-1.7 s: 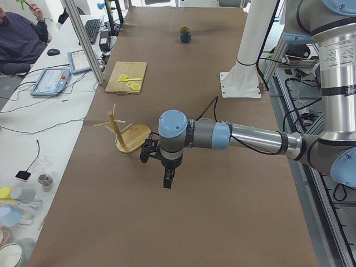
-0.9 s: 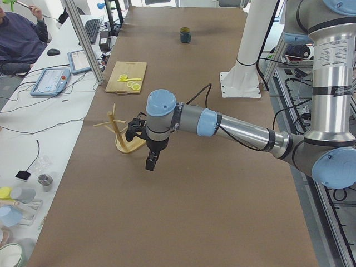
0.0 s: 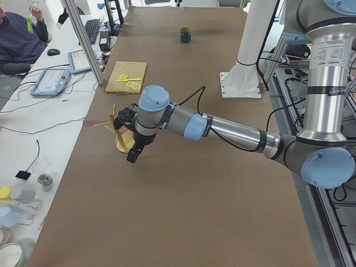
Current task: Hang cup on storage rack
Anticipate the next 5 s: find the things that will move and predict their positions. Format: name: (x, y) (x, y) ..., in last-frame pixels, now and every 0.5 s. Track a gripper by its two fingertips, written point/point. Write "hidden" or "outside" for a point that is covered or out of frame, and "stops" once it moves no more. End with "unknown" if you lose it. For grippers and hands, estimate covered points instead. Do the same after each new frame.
dark blue mug: (185, 35) (185, 35) (185, 35) (185, 35) (181, 35) (177, 36) (173, 36) (167, 41) (169, 51) (171, 62) (172, 68)
stick with green handle: (32, 18) (34, 18) (31, 15) (28, 13) (29, 17) (30, 21) (30, 25) (25, 15) stops
robot's right gripper: (178, 9)/(176, 4) (182, 21)/(178, 17) (184, 28)/(180, 23) (185, 31)/(181, 27) (183, 31)/(182, 30) (180, 31)/(180, 31) (173, 32)/(173, 31) (169, 36)/(169, 36) (169, 47)/(170, 47) (175, 57)/(175, 57) (177, 69)/(178, 69)

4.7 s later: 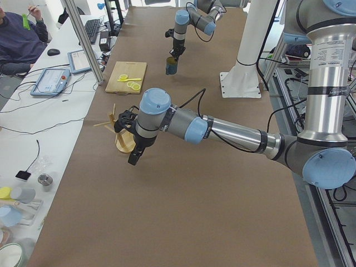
dark blue mug: (171, 66) (173, 70) (174, 74) (175, 78) stops
robot's left gripper: (134, 163)/(144, 146) (133, 162)/(144, 146) (134, 162)/(144, 146) (134, 163)/(144, 146) (134, 161)/(144, 144) (136, 149)/(146, 132) (142, 136)/(151, 121) (150, 122)/(160, 108) (153, 114)/(163, 102) (157, 103)/(166, 94) (161, 98)/(170, 90)
robot's right gripper: (176, 61)/(177, 61) (178, 71)/(178, 71) (180, 73)/(181, 73) (176, 70)/(182, 67) (167, 53)/(174, 48) (161, 35)/(165, 29) (166, 17)/(167, 11) (175, 6)/(174, 0) (183, 1)/outside (182, 3)/outside (181, 4)/outside

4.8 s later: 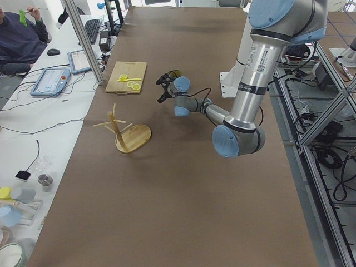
stick with green handle: (26, 14) (28, 19) (29, 20) (28, 17) (31, 20) (33, 20) (33, 21) (33, 18) stops
robot's left gripper: (160, 100)/(169, 91) (164, 96)/(172, 89) (165, 94)/(173, 87) (166, 93)/(174, 86) (167, 91)/(174, 85) (168, 88)/(173, 84) (168, 87)/(173, 83) (170, 85)/(174, 82) (172, 85)/(175, 82) (173, 84)/(176, 82) (174, 82)/(175, 82)

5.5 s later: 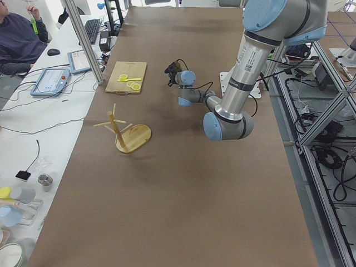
dark blue mug: (175, 71) (166, 71) (159, 67) (148, 64) (134, 66) (120, 67) (119, 75) (119, 84) (119, 93) (118, 98) (118, 101)
stick with green handle: (33, 19) (32, 19) (31, 17) (30, 15) (28, 14) (26, 14) (27, 11) (29, 8) (31, 5) (31, 6) (31, 8)
robot's left gripper: (171, 80)/(172, 79) (164, 83)/(164, 83) (159, 79)/(159, 78) (154, 71)/(154, 71) (144, 68)/(144, 68) (130, 70)/(129, 70) (125, 81)/(124, 81) (127, 89)/(127, 89) (129, 95)/(128, 95) (128, 98)/(128, 98) (128, 102)/(128, 102)

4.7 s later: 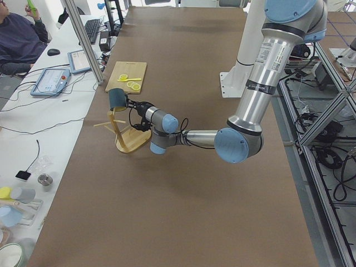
dark blue mug: (118, 100) (118, 102) (118, 104) (118, 106) (118, 107) (118, 108) (117, 109) stops
robot's left gripper: (128, 100)/(127, 100) (128, 104)/(128, 103) (128, 105)/(128, 105) (128, 106)/(128, 106) (128, 107)/(128, 107) (129, 108)/(128, 108) (129, 108)/(128, 108) (135, 110)/(124, 108) (138, 106)/(126, 105) (142, 96)/(130, 93) (146, 94)/(136, 87)

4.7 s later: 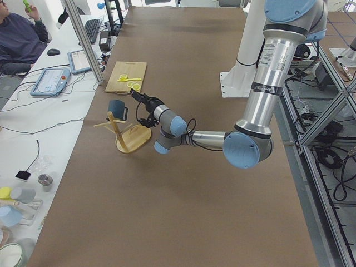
stick with green handle: (29, 7) (33, 8) (37, 10) (42, 11) (37, 12) (31, 13) (26, 13) (27, 11) (29, 9) (32, 7) (36, 7)
robot's left gripper: (143, 95)/(132, 90) (149, 96)/(141, 87) (157, 104)/(155, 91) (158, 115)/(162, 100) (155, 127)/(164, 113) (149, 137)/(160, 127) (135, 148)/(147, 141) (122, 162)/(136, 158) (119, 182)/(135, 175) (119, 193)/(135, 184) (125, 201)/(139, 186)

